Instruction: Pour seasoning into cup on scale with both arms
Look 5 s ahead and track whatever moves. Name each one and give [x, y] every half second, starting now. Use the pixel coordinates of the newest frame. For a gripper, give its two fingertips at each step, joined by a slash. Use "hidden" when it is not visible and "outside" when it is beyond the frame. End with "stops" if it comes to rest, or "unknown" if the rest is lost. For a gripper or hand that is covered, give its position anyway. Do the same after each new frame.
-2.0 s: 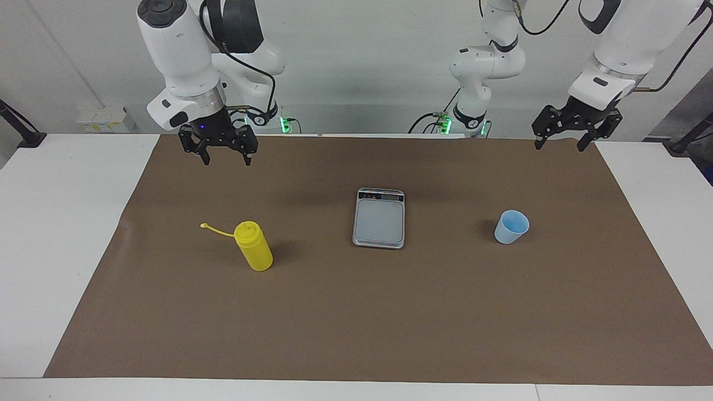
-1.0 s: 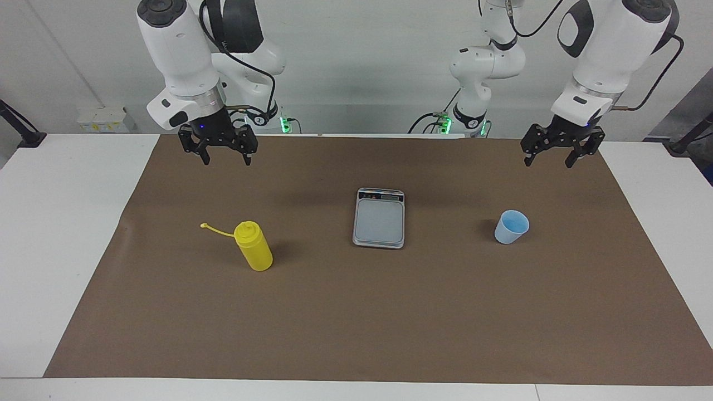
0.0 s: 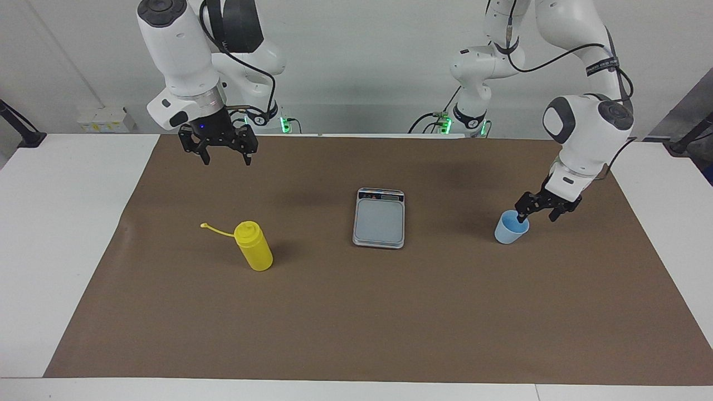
light blue cup: [511, 227] [511, 227] [511, 227] [511, 227] [504, 218] [416, 203] [385, 204] [382, 211] stops
robot's left gripper: [523, 221]/[552, 219] [515, 224]/[543, 221] [517, 226]/[533, 224] [525, 227]/[526, 226] [518, 217]/[519, 217] [435, 205]/[436, 205] [399, 204]/[400, 204] [394, 211]/[395, 211] [394, 213]/[395, 213] [398, 215]/[423, 215] [461, 199]/[495, 199]
robot's right gripper: [208, 162]/[246, 163] [208, 162]/[246, 163] [208, 162]/[246, 163] [208, 162]/[246, 163] [208, 162]/[246, 163] [208, 162]/[246, 163] [202, 171]/[241, 166] [183, 188]/[219, 172] [181, 210]/[208, 186] [198, 235]/[220, 208] [225, 249]/[242, 222]

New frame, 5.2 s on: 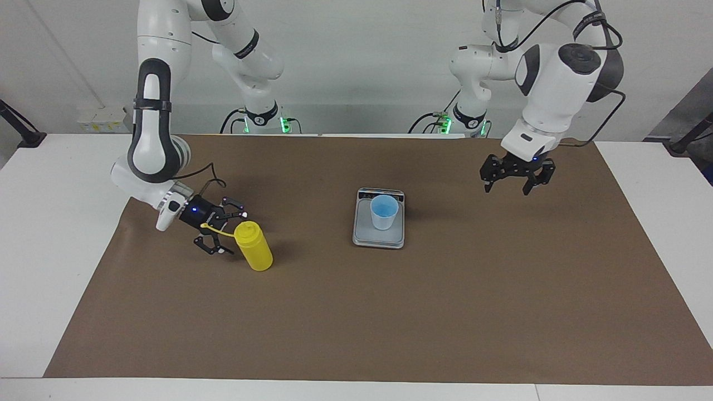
yellow squeeze bottle: [253, 245] [254, 246] [256, 247] [279, 250] [298, 242] [313, 234] [318, 226] [320, 224] [331, 222] [341, 219] [353, 212]
robot's left gripper: [491, 191]/[526, 192] [540, 183]/[576, 186] [553, 159]/[593, 162] [555, 141]/[595, 144] [555, 141]/[595, 144] [550, 140]/[591, 143] stops
robot's right gripper: [236, 254]/[254, 226] [249, 262]/[269, 235] [257, 264]/[272, 245] [286, 265]/[301, 249] [312, 258]/[323, 244] [309, 247]/[318, 233] [317, 238]/[323, 226] [321, 236]/[322, 226] [331, 236]/[324, 228] [353, 226]/[342, 222] [364, 221]/[350, 219]

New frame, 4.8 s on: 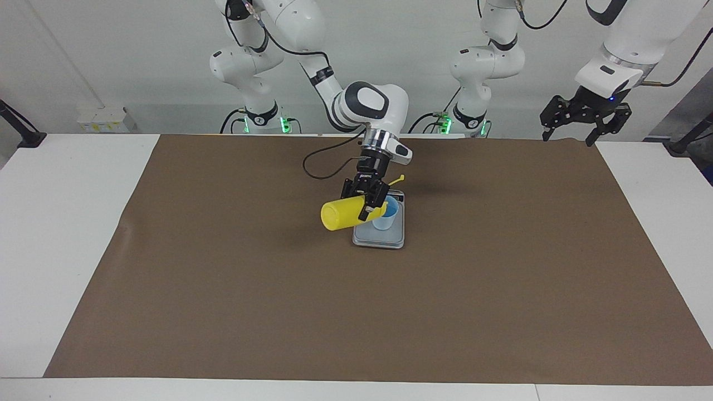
yellow squeeze bottle: [352, 212] [353, 212] [352, 209] [342, 200] [319, 200] [306, 203] [291, 211] [271, 224] [264, 236] stops
robot's right gripper: [362, 221]/[349, 219] [364, 221]/[349, 219] [362, 219]/[347, 218] [348, 211]/[338, 208] [315, 212]/[317, 206] [297, 219]/[307, 209] [274, 232]/[286, 218] [266, 240]/[278, 225] [268, 252]/[279, 237] [262, 257]/[278, 235] [248, 255]/[266, 228]

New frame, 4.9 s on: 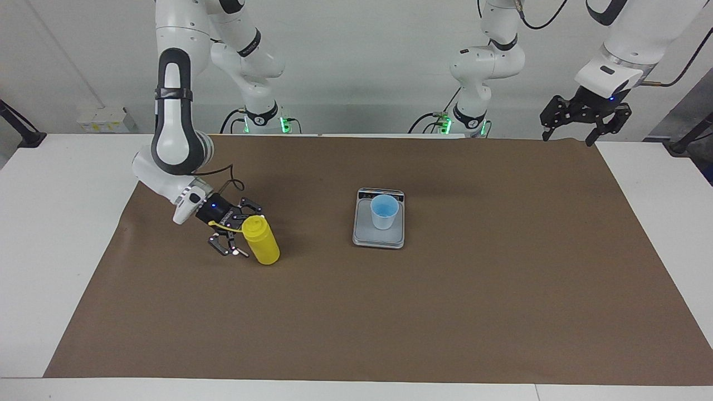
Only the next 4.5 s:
robot's right gripper: [249, 256]/[268, 229] [228, 245]/[243, 220] [197, 234]/[213, 209] [199, 224]/[219, 198] [210, 206]/[242, 185] [211, 174]/[252, 168] [202, 163]/[242, 163] [209, 159]/[247, 163] stops

